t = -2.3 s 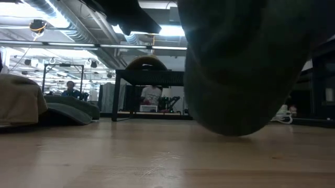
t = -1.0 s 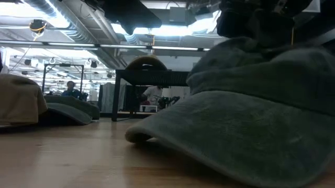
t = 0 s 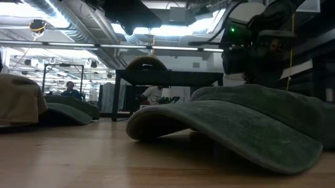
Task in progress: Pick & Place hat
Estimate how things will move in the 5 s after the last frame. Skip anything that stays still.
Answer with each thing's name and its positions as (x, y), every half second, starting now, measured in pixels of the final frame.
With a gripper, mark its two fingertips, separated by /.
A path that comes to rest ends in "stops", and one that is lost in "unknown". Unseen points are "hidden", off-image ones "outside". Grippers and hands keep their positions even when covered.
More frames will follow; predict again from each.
green baseball cap: (243, 124) (243, 124) (243, 124) (243, 124) (243, 124) (243, 124) (243, 124) (244, 125) (244, 125) (238, 113) (226, 96)
robot's left gripper: (161, 24)/(161, 24) (163, 16)/(163, 16) (172, 1)/(172, 1) (187, 24)/(187, 24) (186, 37)/(186, 37) (186, 40)/(185, 40) (187, 42)/(187, 42) (186, 43)/(186, 42) (179, 40)/(179, 40) (158, 17)/(158, 17) (149, 27)/(149, 27)
robot's right gripper: (261, 98)/(257, 107) (284, 116)/(278, 122) (294, 139)/(288, 143) (260, 129)/(257, 134) (255, 119)/(252, 127) (256, 103)/(249, 114) (250, 109)/(241, 115) (248, 140)/(239, 140) (249, 144)/(247, 144) (229, 85)/(227, 86) (225, 47)/(223, 49)

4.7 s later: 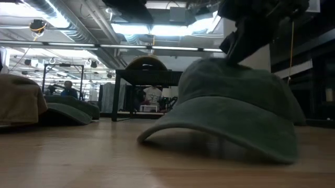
green baseball cap: (229, 106) (224, 88) (224, 55) (205, 31) (202, 41) (198, 49) (191, 56) (189, 60) (189, 62) stops
tan baseball cap: (147, 65) (147, 65) (147, 65) (146, 65) (145, 65) (143, 65) (138, 68) (134, 71) stops
robot's left gripper: (152, 22)/(152, 22) (145, 31)/(145, 31) (146, 30)/(146, 30) (146, 30)/(146, 30) (146, 30)/(146, 30) (147, 30)/(147, 30) (153, 23)/(153, 23) (153, 23)/(153, 23) (154, 25)/(154, 25) (147, 13)/(147, 13) (114, 34)/(114, 34)
robot's right gripper: (228, 65)/(226, 66) (221, 38)/(220, 40) (215, 2)/(214, 5) outside (199, 9)/(198, 10) (196, 28)/(196, 29) (187, 40)/(187, 40) (189, 46)/(190, 46) (191, 47)/(195, 48) (189, 29)/(192, 31) (202, 25)/(199, 31)

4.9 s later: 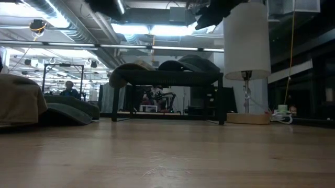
green baseball cap: (63, 110) (63, 110) (63, 110) (63, 110) (63, 110) (64, 111) (81, 112) (127, 74) (158, 47) (175, 29) (169, 20)
tan baseball cap: (17, 101) (17, 101) (17, 101) (17, 101) (17, 101) (17, 101) (17, 102) (20, 106) stops
robot's left gripper: (124, 25)/(124, 25) (90, 53)/(90, 53) (67, 61)/(67, 61) (59, 83)/(59, 83) (61, 89)/(59, 89) (56, 102)/(52, 105) (77, 102)/(77, 102) (127, 59)/(127, 59) (158, 4)/(158, 3) outside outside
robot's right gripper: (198, 24)/(196, 29) (218, 26)/(214, 34) (238, 40)/(234, 49) (233, 44)/(224, 57) (233, 47)/(225, 58) (233, 24)/(224, 36) (234, 22)/(224, 34) (234, 16)/(225, 33) outside/(209, 14) outside/(196, 10) (199, 7)/(200, 10)

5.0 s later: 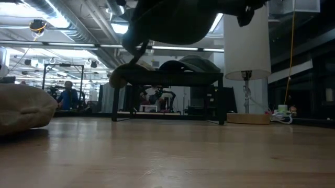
green baseball cap: (169, 20) (181, 13) hidden hidden hidden (194, 1) hidden hidden hidden (166, 23) (170, 25)
robot's right gripper: (199, 7)/(200, 10) outside outside outside outside outside outside outside outside outside (217, 21)/(217, 22)

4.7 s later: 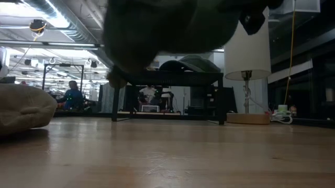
green baseball cap: (166, 23) (172, 26) (177, 29) (177, 28) (177, 27) (177, 26) (176, 14) (175, 4) hidden hidden hidden
robot's left gripper: outside outside outside (128, 7)/outside (136, 27)/(144, 18) (143, 23)/(147, 17) outside outside outside outside outside
robot's right gripper: (220, 8)/(220, 9) (216, 23)/(216, 24) (215, 19)/(215, 20) (214, 17)/(215, 18) (214, 17)/(214, 18) (214, 16)/(215, 17) (216, 13)/(216, 15) outside outside outside outside

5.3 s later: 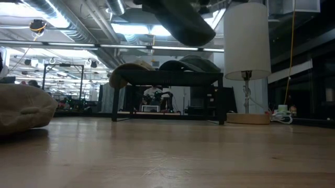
green baseball cap: (177, 11) (190, 9) (203, 7) (204, 7) (188, 10) (177, 6) (183, 3) (186, 2) (185, 3) (182, 4) (181, 4)
robot's left gripper: outside outside outside outside outside (149, 22)/(149, 22) (161, 33)/(163, 31) (156, 11)/(156, 10) (154, 12)/(156, 7) (154, 14)/(157, 2) (154, 15)/(157, 3)
robot's right gripper: outside outside outside outside (189, 12)/(189, 12) outside outside outside outside outside outside

